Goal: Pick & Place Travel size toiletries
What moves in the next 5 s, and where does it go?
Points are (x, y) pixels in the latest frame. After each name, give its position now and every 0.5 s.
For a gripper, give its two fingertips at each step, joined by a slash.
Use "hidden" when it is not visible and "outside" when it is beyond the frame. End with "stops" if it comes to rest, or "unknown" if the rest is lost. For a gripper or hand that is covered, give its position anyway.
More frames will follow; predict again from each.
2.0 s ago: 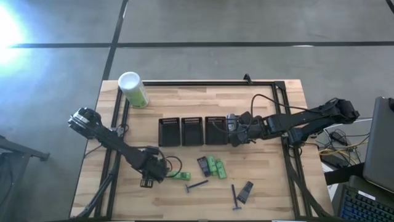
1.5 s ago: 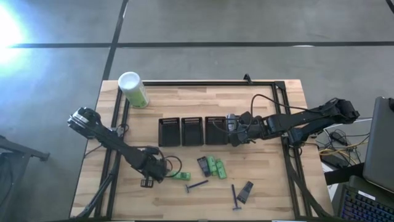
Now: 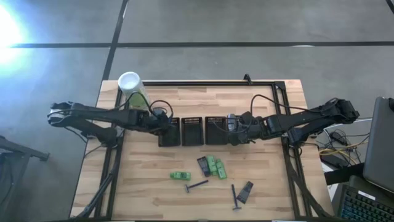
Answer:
robot's left gripper: (169, 129)/(170, 129) (170, 132)/(171, 132) (171, 131)/(172, 132) (171, 132)/(172, 132) (170, 134)/(171, 135) (167, 136)/(170, 136) (174, 136)/(178, 138) (182, 158)/(182, 164) (184, 167)/(185, 172) (194, 179)/(195, 189) (195, 180)/(197, 190)
robot's right gripper: (231, 132)/(240, 127) (232, 132)/(241, 128) (233, 132)/(240, 128) (232, 132)/(241, 128) (232, 132)/(242, 128) (233, 132)/(241, 128) (233, 132)/(241, 128) (228, 146)/(235, 139) (235, 157)/(244, 150) (246, 168)/(253, 156) (248, 167)/(253, 155)

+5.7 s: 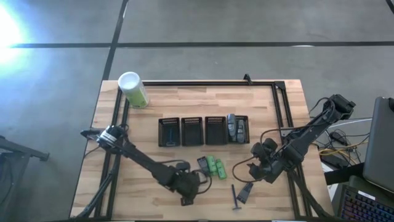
blue disposable razor: (196, 186) (195, 184) hidden hidden hidden hidden hidden hidden (167, 136) stops
robot's left gripper: (194, 183)/(195, 189) (194, 178)/(194, 180) (195, 179)/(195, 181) (174, 139)/(175, 140) (169, 132)/(170, 132) (166, 132)/(172, 132) (181, 140)/(186, 143) (186, 172)/(191, 182) (179, 170)/(184, 183) (178, 168)/(184, 179) (179, 171)/(184, 179)
robot's right gripper: (247, 165)/(254, 153) (248, 164)/(254, 154) (249, 164)/(254, 155) (248, 156)/(255, 150) stops

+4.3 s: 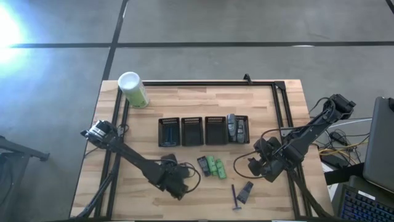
small green bottle: hidden hidden (190, 168) (193, 142) (195, 127) (195, 131) (195, 135) stops
robot's left gripper: (180, 168)/(184, 182) (179, 171)/(185, 181) (182, 170)/(185, 174) (193, 138)/(198, 138) (192, 129)/(198, 129) (193, 131)/(202, 134) (198, 157)/(204, 165) (192, 166)/(197, 176) (187, 159)/(189, 170) (174, 149)/(175, 159) (169, 141)/(171, 150)
robot's right gripper: (248, 160)/(256, 150) (248, 159)/(256, 149) (249, 158)/(256, 150) (248, 159)/(257, 149) (248, 158)/(257, 150) (249, 158)/(256, 151) (245, 167)/(253, 159) (236, 178)/(244, 170) (221, 174)/(231, 168) (218, 174)/(229, 168) (220, 174)/(227, 169)

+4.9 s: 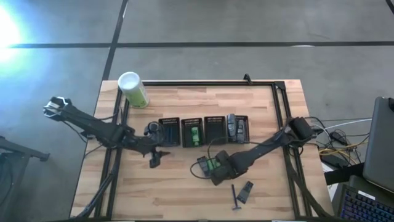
small green bottle: (219, 168) (213, 161) (208, 159) (204, 157) (202, 157) (201, 157) (199, 153) (193, 140) (190, 123) stops
robot's left gripper: (169, 142)/(171, 152) (172, 141)/(172, 151) (184, 141)/(182, 152) (198, 145)/(194, 154) (205, 149)/(201, 158) (204, 151)/(201, 155) (201, 147)/(199, 151) (192, 136)/(191, 141) (190, 120)/(188, 123) (187, 122)/(190, 124) (185, 124)/(188, 124)
robot's right gripper: (220, 174)/(228, 169) (220, 166)/(223, 164) (208, 170)/(210, 167) (204, 162)/(206, 160) (203, 162)/(205, 160) (203, 162)/(204, 159) (202, 161)/(205, 156) (215, 138)/(225, 130) (222, 132)/(232, 125) (219, 135)/(230, 129) (219, 134)/(230, 128)

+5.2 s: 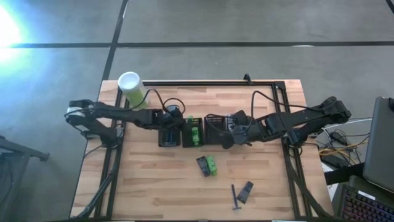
small green bottle: (189, 122) (190, 129) stops
dark gray tube: (245, 192) (245, 192) (245, 192) (245, 192) (245, 192) hidden hidden hidden hidden hidden (216, 137)
robot's left gripper: (185, 125)/(189, 125) (187, 129)/(192, 129) (190, 128)/(196, 130) (196, 148)/(193, 158) (191, 149)/(189, 158) (191, 149)/(189, 158) (189, 150)/(187, 158) (189, 150)/(187, 159) (188, 150)/(186, 159) (186, 150)/(185, 159) (182, 147)/(178, 156)
robot's right gripper: (219, 134)/(230, 128) (219, 134)/(230, 128) (219, 135)/(230, 129) (217, 153)/(228, 146) (227, 175)/(241, 170) (244, 184)/(260, 184) (239, 190)/(254, 191) (239, 190)/(251, 190) (242, 188)/(246, 188) (226, 162)/(227, 162) (214, 132)/(215, 132)

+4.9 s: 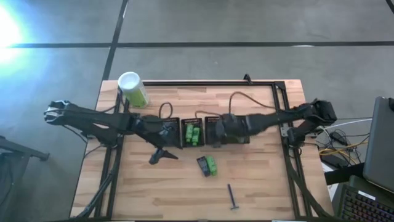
blue disposable razor: (233, 197) (233, 197) (233, 197) (233, 197) (233, 197) hidden hidden hidden hidden (208, 158) (209, 158)
robot's left gripper: (182, 148)/(179, 157) (182, 147)/(178, 156) (182, 147)/(178, 156) (182, 147)/(178, 156) (182, 146)/(178, 156) (180, 147)/(177, 156) (180, 147)/(177, 156) (180, 147)/(177, 156) (185, 150)/(179, 159) (195, 148)/(190, 158) (205, 150)/(200, 158)
robot's right gripper: (215, 136)/(216, 136) (212, 131)/(217, 130) (209, 136)/(217, 133) (215, 157)/(224, 152) (225, 185)/(236, 179) (226, 202)/(236, 197) (232, 202)/(236, 200) (228, 194)/(228, 193) (220, 179)/(220, 179) (211, 161)/(211, 161) (211, 163)/(211, 162)

